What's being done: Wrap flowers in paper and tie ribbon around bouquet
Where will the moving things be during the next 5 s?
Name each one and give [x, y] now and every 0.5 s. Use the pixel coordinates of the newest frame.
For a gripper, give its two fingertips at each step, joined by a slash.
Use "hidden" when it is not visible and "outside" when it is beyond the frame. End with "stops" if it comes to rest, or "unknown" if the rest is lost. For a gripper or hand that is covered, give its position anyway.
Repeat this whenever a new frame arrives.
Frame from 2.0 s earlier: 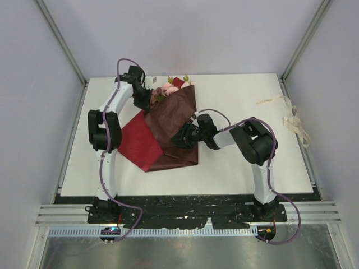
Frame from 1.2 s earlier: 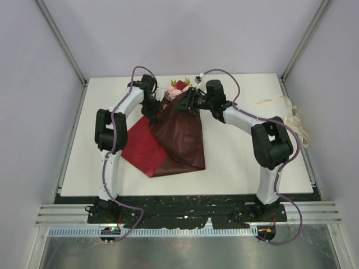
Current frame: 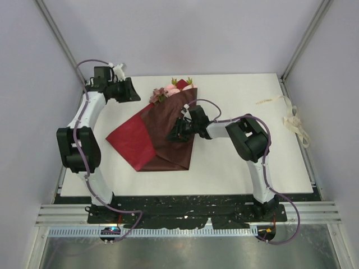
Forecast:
bunch of pink flowers: [172, 105] [175, 105] [177, 105] [177, 104] [177, 104] [177, 104] [177, 104] [178, 104] [179, 105] stops
robot's left gripper: [137, 100]/[142, 99] [169, 128]/[169, 127] [164, 116]/[164, 116] [160, 125]/[162, 124] [168, 115]/[169, 114] [166, 127]/[166, 126] [162, 136]/[162, 136] [160, 137]/[160, 137] [159, 137]/[159, 137] [159, 136]/[160, 136] [155, 134]/[163, 125]
robot's right gripper: [166, 139]/[169, 141] [170, 140]/[174, 142] [177, 128]/[183, 132] [177, 124]/[182, 124] [176, 130]/[181, 131] [178, 128]/[184, 131] [202, 126]/[208, 129] [199, 123]/[199, 124] [198, 129]/[202, 134] [197, 145]/[197, 145] [198, 144]/[198, 144]

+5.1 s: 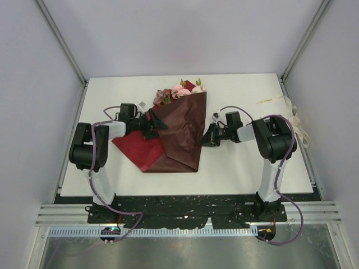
maroon and red wrapping paper: [167, 136] [166, 136] [165, 136] [165, 136] [165, 136] [165, 136] [169, 138] [175, 141] [179, 142] [180, 138] [180, 138]
bunch of pink flowers: [179, 106] [178, 106] [177, 106] [177, 106] [177, 106] [177, 106] [179, 108] [180, 111] [182, 114] stops
robot's left gripper: [161, 135]/[168, 128] [164, 139]/[164, 139] [164, 139]/[164, 139] [164, 139]/[164, 139] [163, 139]/[164, 139] [163, 139]/[163, 139] [163, 139]/[163, 138] [124, 149]/[133, 136] [130, 162]/[138, 148] [146, 141]/[146, 140] [164, 125]/[164, 125]
robot's right gripper: [198, 144]/[198, 144] [195, 143]/[199, 147] [195, 156]/[196, 157] [192, 164]/[195, 167] [193, 167]/[196, 170] [188, 136]/[189, 136] [168, 134]/[169, 134] [177, 137]/[177, 137] [184, 144]/[185, 144] [176, 148]/[177, 148] [166, 147]/[167, 147]

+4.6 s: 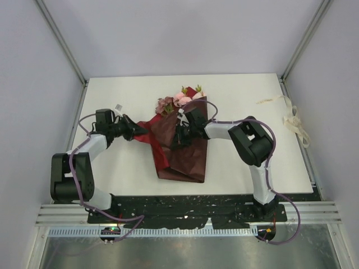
maroon and red wrapping paper: [180, 137] [180, 139] [180, 139] [181, 139] [181, 140] [182, 138] [180, 138] [179, 138] [183, 135] [187, 133] [186, 133]
robot's left gripper: [148, 131]/[148, 131] [164, 129]/[164, 129] [162, 138]/[163, 138] [162, 141]/[162, 141] [161, 125]/[161, 125] [171, 115]/[171, 115] [151, 146]/[159, 135] [152, 151]/[156, 145] [163, 144]/[163, 143] [173, 139]/[173, 138] [171, 142]/[171, 141]
robot's right gripper: [171, 148]/[171, 148] [166, 147]/[167, 147] [167, 148]/[170, 148] [172, 161]/[174, 162] [174, 174]/[176, 174] [174, 171]/[176, 171] [176, 171]/[179, 170] [178, 174]/[180, 174] [178, 178]/[180, 178] [178, 178]/[179, 178] [182, 157]/[184, 156]

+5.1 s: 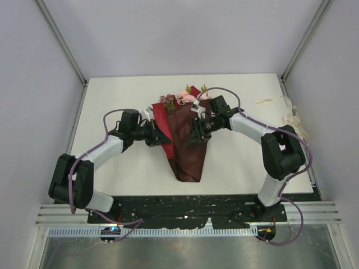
maroon and red wrapping paper: [186, 133] [190, 134] [192, 133] [193, 134] [193, 134] [193, 134] [192, 134] [192, 134] [192, 134] [192, 134] [193, 138]
robot's left gripper: [171, 141]/[171, 141] [188, 138]/[188, 138] [193, 137]/[193, 137] [191, 142]/[191, 142] [199, 138]/[199, 138] [203, 142]/[207, 141] [201, 143]/[209, 140] [200, 142]/[208, 140] [200, 141]/[207, 139] [173, 134]/[182, 130] [174, 130]/[179, 126]
robot's right gripper: [186, 146]/[188, 146] [176, 155]/[179, 156] [181, 145]/[184, 145] [204, 131]/[208, 134] [208, 136]/[211, 137] [206, 136]/[208, 138] [216, 125]/[224, 132] [207, 123]/[214, 130] [204, 125]/[207, 127] [206, 128]/[206, 128] [207, 132]/[207, 132]

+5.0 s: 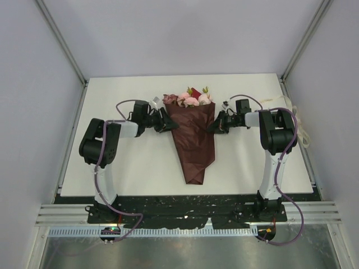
robot's left gripper: [175, 128]/[178, 126] [174, 141]/[178, 137] [178, 141]/[179, 140] [183, 161]/[183, 161] [184, 168]/[187, 166] [185, 175]/[187, 173] [184, 175]/[188, 172] [175, 128]/[175, 128] [172, 122]/[176, 116] [152, 115]/[162, 109] [172, 132]/[183, 141]

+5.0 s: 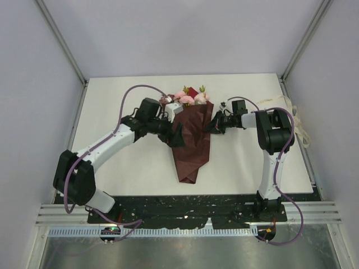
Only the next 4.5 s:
robot's left gripper: [176, 137]/[185, 144] [194, 152]/[200, 153] [194, 152]/[199, 153] [194, 152]/[199, 153] stops
robot's right gripper: [203, 131]/[203, 131] [202, 126]/[205, 130] [250, 102]/[263, 104] [275, 109]/[290, 107] [283, 115]/[296, 114] [275, 120]/[275, 120] [274, 114]/[281, 113] [289, 123]/[297, 124] [287, 122]/[295, 122] [288, 118]/[288, 118]

